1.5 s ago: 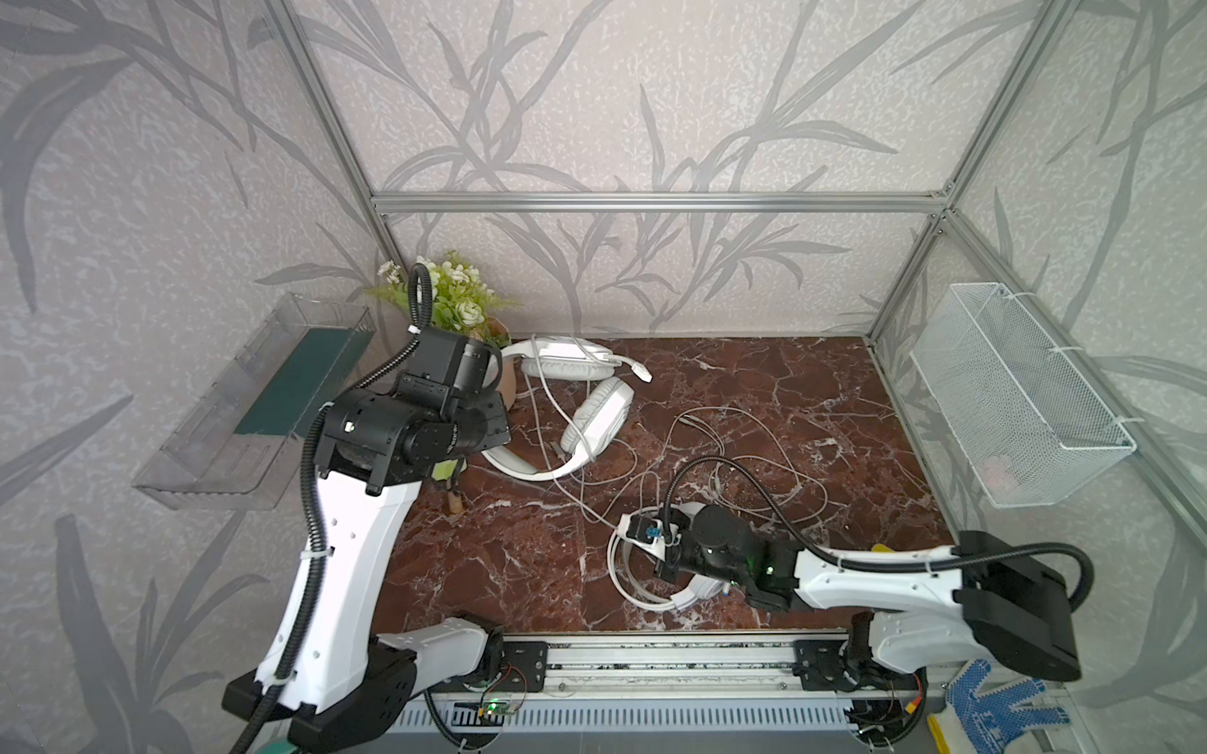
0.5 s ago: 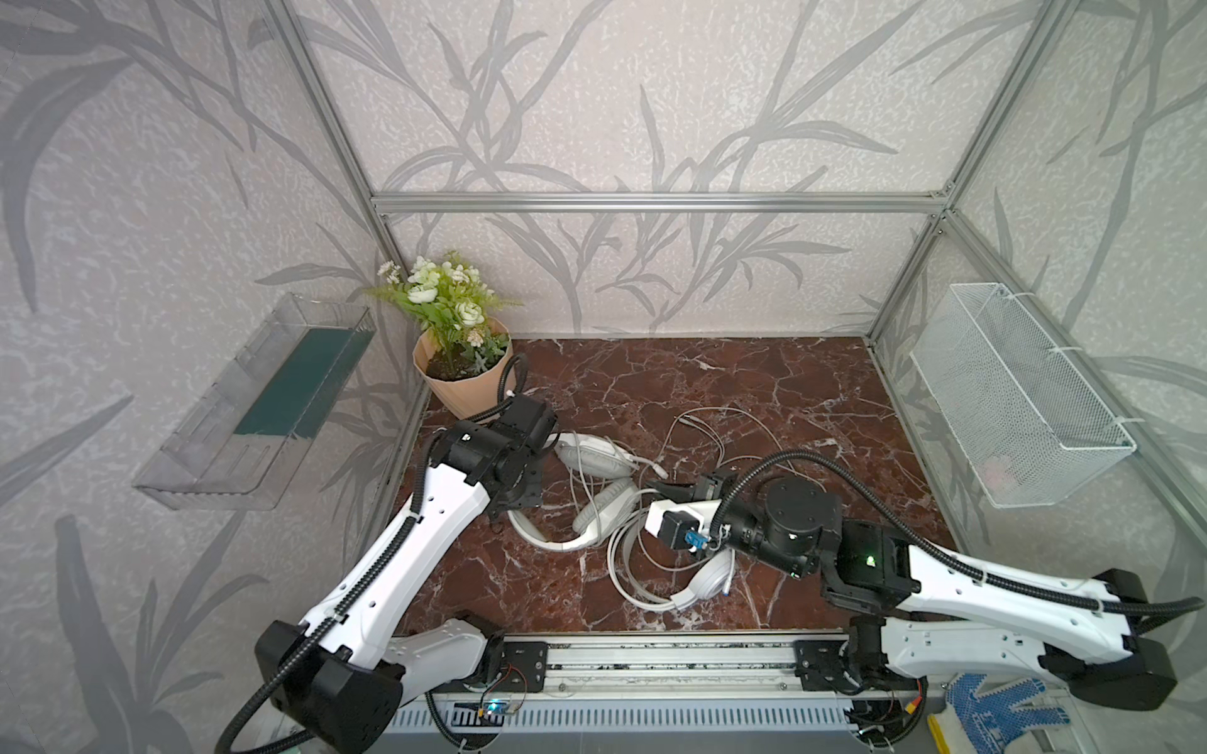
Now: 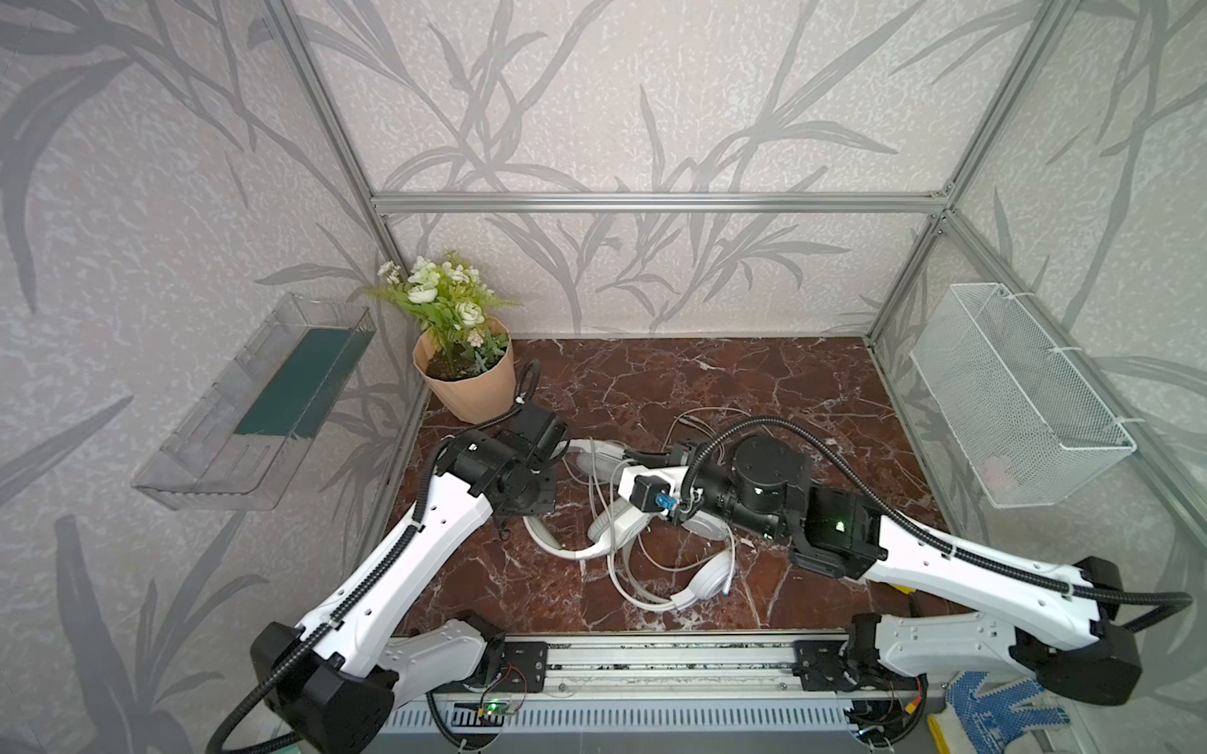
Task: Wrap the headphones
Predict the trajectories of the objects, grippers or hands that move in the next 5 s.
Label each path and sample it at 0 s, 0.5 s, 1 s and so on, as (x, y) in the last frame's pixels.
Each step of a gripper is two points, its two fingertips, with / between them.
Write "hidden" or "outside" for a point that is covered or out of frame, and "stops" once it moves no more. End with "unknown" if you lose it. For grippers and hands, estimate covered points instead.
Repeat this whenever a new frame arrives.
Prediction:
white over-ear headset with cable: (594, 498) (604, 502) (613, 507) (619, 507) (611, 490) (603, 473) (612, 463) (618, 456) (617, 446) (615, 439) (609, 428)
left gripper: (536, 500)/(524, 509) (544, 503)/(532, 512) (553, 506)/(540, 516) (558, 506)/(544, 515) (544, 489)/(531, 498) (534, 473)/(519, 481) (544, 464)/(528, 471) (550, 458)/(535, 465) (548, 451)/(533, 458) (544, 445)/(529, 453) (537, 435)/(522, 443)
right gripper: (622, 458)/(624, 451) (618, 443)/(622, 435) (614, 427)/(619, 420) (618, 418)/(623, 409) (658, 435)/(661, 420) (705, 459)/(703, 435) (669, 506)/(667, 486) (638, 533)/(635, 516) (621, 512)/(622, 496) (609, 487)/(614, 471) (605, 481)/(613, 469)

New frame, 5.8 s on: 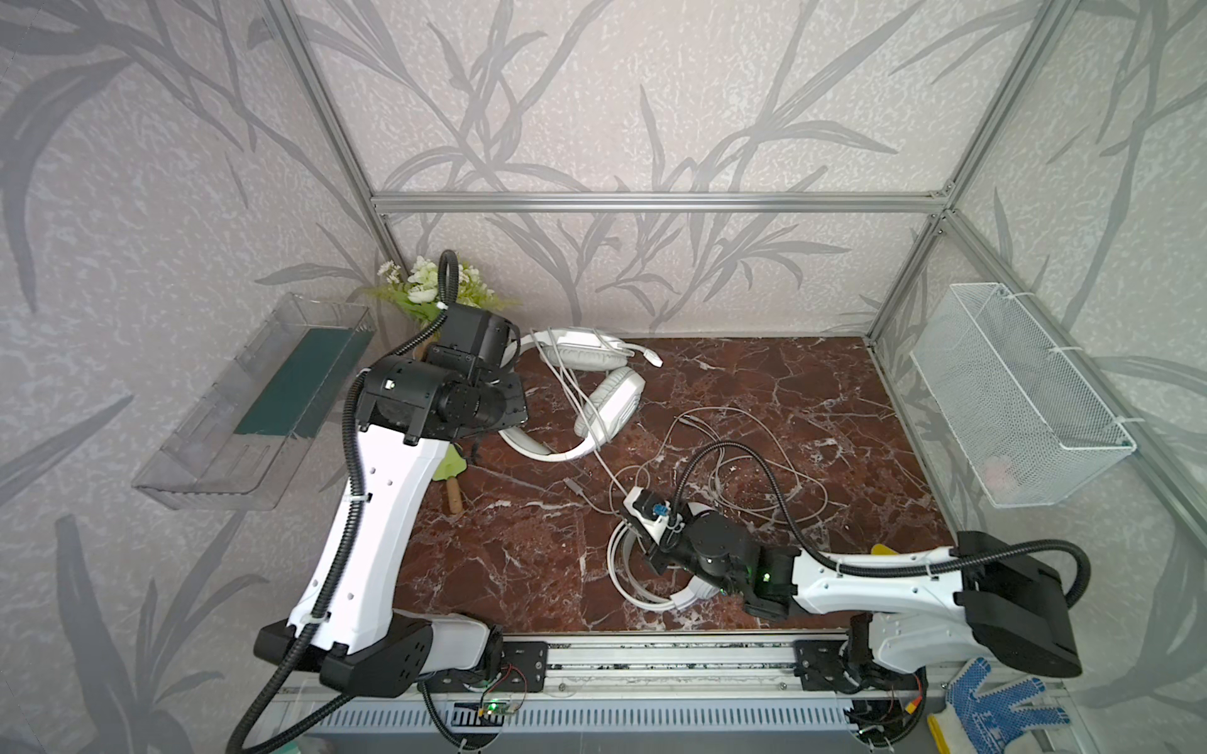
white over-ear headset with cable: (571, 392) (571, 418) (576, 449) (579, 459) (584, 464) (586, 466) (590, 471) (595, 469) (601, 473) (611, 481) (623, 489)
left gripper: (507, 398)/(494, 405) (515, 426)/(502, 434) (522, 455)/(510, 462) (526, 466)/(515, 474) (531, 472)/(520, 479) (535, 473)/(524, 481) (537, 477)/(526, 484) (540, 476)/(529, 484) (546, 479)/(535, 487) (556, 485)/(545, 492) (567, 489)/(555, 497)
right gripper: (630, 518)/(636, 513) (651, 524)/(658, 516) (628, 490)/(634, 483) (629, 439)/(637, 432) (640, 405)/(648, 397) (643, 380)/(651, 373) (638, 370)/(645, 363) (655, 357)/(661, 349) (650, 358)/(655, 350) (643, 354)/(647, 346) (632, 344)/(636, 336)

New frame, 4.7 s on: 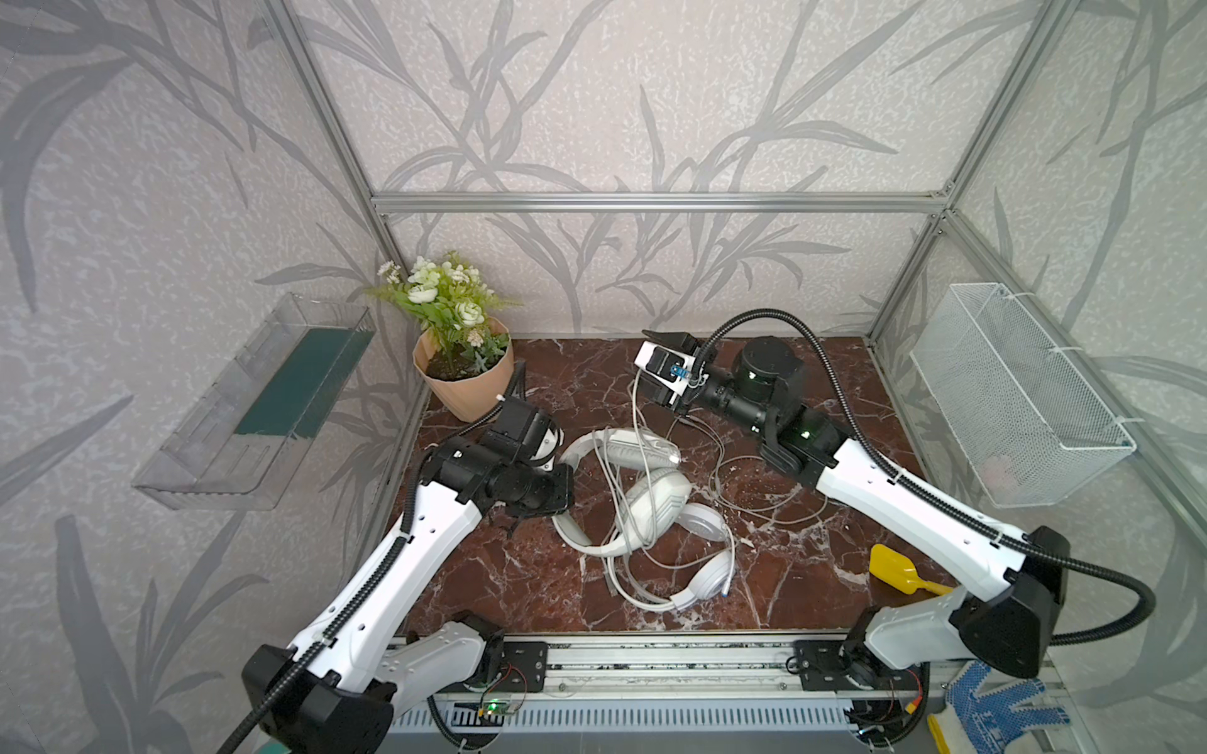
white over-ear headset with cable: (622, 490) (624, 489) (627, 489) (628, 497) (619, 509) (605, 519) (608, 501) (611, 491) stops
left gripper: (566, 490)/(554, 498) (567, 489)/(556, 496) (570, 489)/(559, 497) (569, 495)/(557, 502) (556, 504)/(543, 512) (539, 514)/(526, 523) (542, 500)/(529, 507) stops
right gripper: (641, 339)/(645, 332) (624, 347)/(628, 340) (597, 365)/(602, 359) (587, 385)/(594, 380) (613, 389)/(615, 379) (644, 405)/(637, 390) (617, 477)/(619, 462) (579, 513)/(582, 499) (571, 514)/(575, 502) (593, 434)/(596, 425) (602, 412)/(606, 402)

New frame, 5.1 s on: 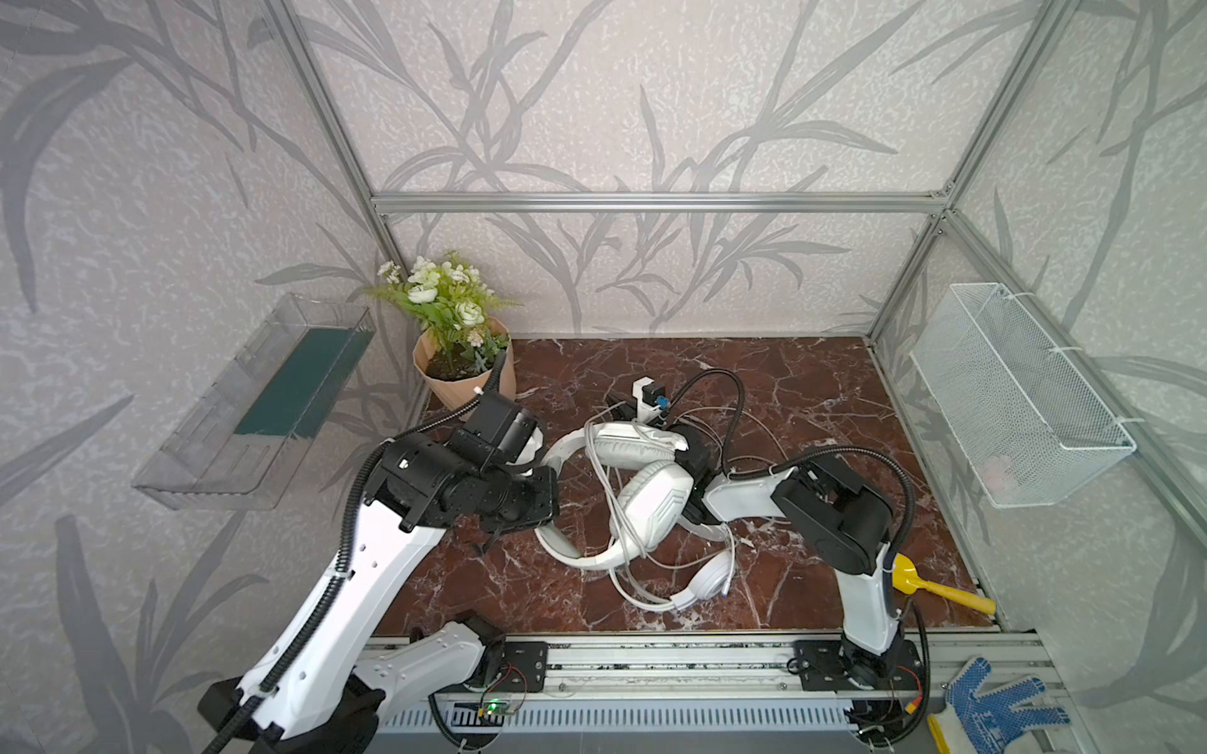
white over-ear headset with cable: (615, 492) (605, 471) (604, 465) (595, 402) (604, 392) (603, 397) (597, 399) (584, 399) (571, 398) (567, 410) (573, 442)
left gripper: (547, 494)/(534, 501) (537, 479)/(524, 486) (536, 474)/(523, 481) (534, 429)/(521, 440) (537, 414)/(524, 425) (534, 416)/(521, 427) (529, 417)/(516, 428) (521, 414)/(508, 424) (514, 411)/(500, 419) (513, 422)/(500, 429) (520, 456)/(508, 463)
right gripper: (603, 411)/(607, 402) (603, 458)/(611, 449) (612, 491)/(618, 482) (598, 502)/(601, 493) (588, 508)/(591, 499) (585, 507)/(590, 497) (594, 507)/(600, 498) (619, 511)/(625, 503) (643, 516)/(649, 508) (658, 512)/(664, 505) (660, 511)/(665, 504)

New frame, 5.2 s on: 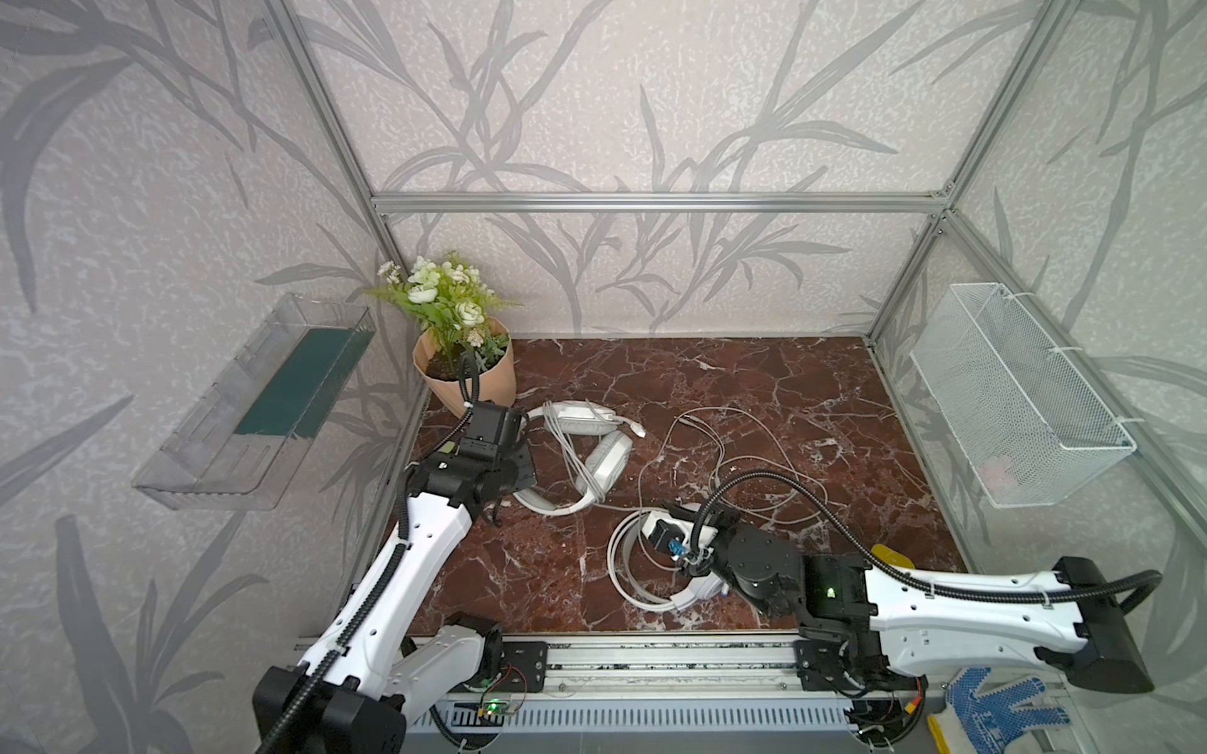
white over-ear headset with cable: (575, 454) (581, 467) (586, 469) stops
left gripper: (522, 469)/(511, 477) (530, 479)/(519, 486) (537, 479)/(526, 486) (539, 479)/(528, 486) stops
right gripper: (660, 511)/(666, 503) (662, 509)/(668, 501) (643, 498)/(649, 490) (590, 494)/(598, 486) (573, 483)/(581, 475) (556, 472)/(564, 464) (554, 466)/(561, 458) (557, 461)/(563, 453) (560, 452)/(565, 444) (563, 437)/(568, 429) (567, 422)/(571, 414)

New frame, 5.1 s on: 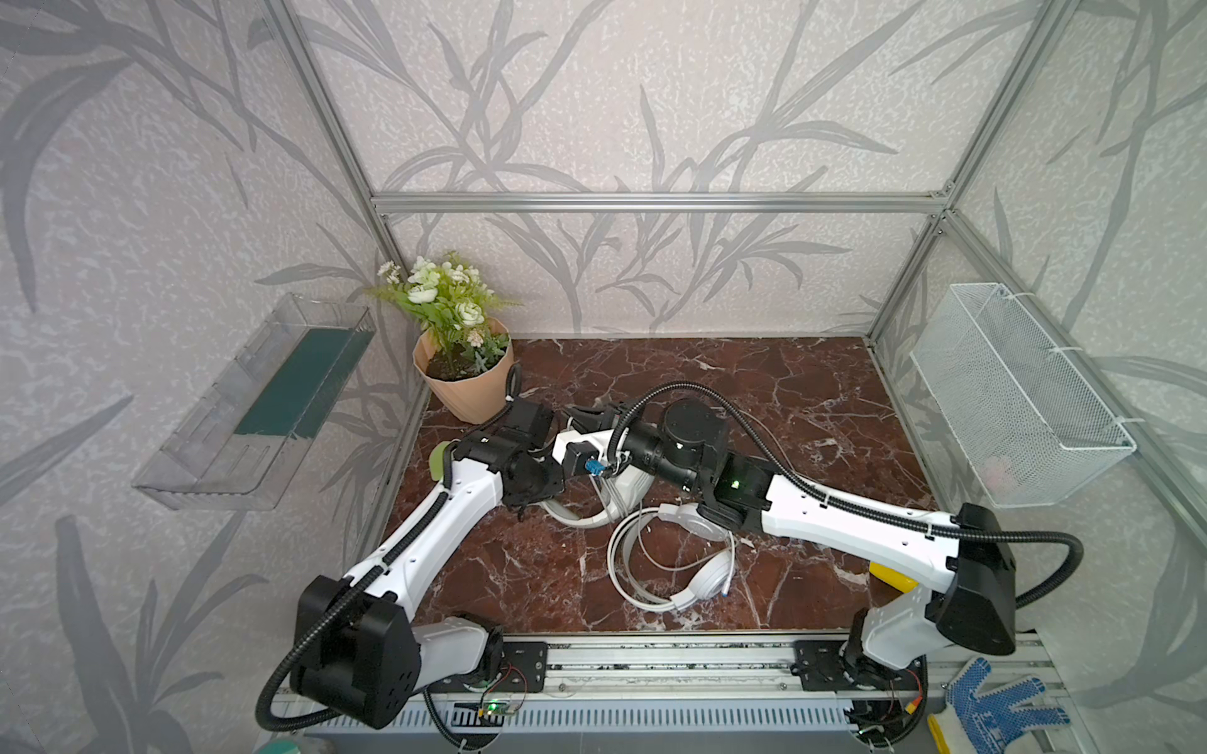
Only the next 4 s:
right gripper: (568, 418)/(571, 411) (570, 398)/(573, 390) (577, 402)/(583, 394) (581, 398)/(586, 390) (579, 394)/(586, 387) (578, 390)/(585, 384) (578, 395)/(586, 389) (580, 405)/(588, 399) (611, 380)/(638, 325)

